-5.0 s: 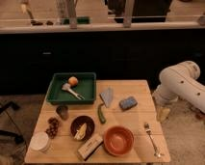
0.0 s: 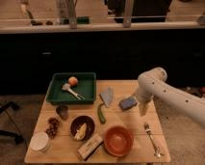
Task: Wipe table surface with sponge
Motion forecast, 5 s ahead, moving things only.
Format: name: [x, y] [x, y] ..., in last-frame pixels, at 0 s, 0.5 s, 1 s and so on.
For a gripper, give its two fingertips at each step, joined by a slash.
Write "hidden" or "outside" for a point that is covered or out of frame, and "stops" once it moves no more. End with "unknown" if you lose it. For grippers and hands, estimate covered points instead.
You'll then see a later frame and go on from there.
robot's right gripper: [141, 114]/[131, 96] [139, 114]/[130, 97] [138, 115]/[128, 98] [138, 116]/[128, 99] [138, 117]/[128, 101] [138, 116]/[127, 100] [137, 115]/[126, 99] [135, 112]/[124, 97] [135, 110]/[123, 96] [133, 110]/[124, 99] [130, 107]/[128, 104]

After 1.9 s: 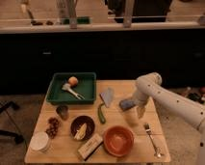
blue sponge: [128, 103] [128, 103] [128, 103] [128, 104] [128, 105] [128, 105] [128, 106] [129, 108] [130, 110] [132, 111] [132, 112]
robot's right gripper: [138, 117]/[128, 101] [138, 117]/[127, 101] [137, 115]/[126, 100] [136, 112]/[124, 97] [135, 110]/[123, 96] [133, 110]/[123, 98] [131, 108]/[127, 104] [130, 108]/[129, 107] [131, 110]/[130, 109] stops

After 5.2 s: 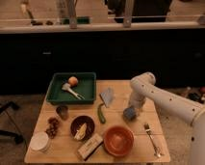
blue sponge: [131, 112] [129, 112] [127, 112] [129, 112] [130, 108] [125, 103] [123, 106] [126, 110] [129, 108] [126, 108] [124, 108]
robot's right gripper: [132, 111]/[131, 110] [131, 110]/[130, 109] [128, 110]/[127, 109] [130, 110]/[129, 110] [132, 107]/[131, 107] [127, 102]/[126, 102] [123, 105]/[122, 104] [127, 110]/[126, 109] [130, 107]/[130, 106] [127, 102]/[126, 101] [122, 102]/[121, 101]

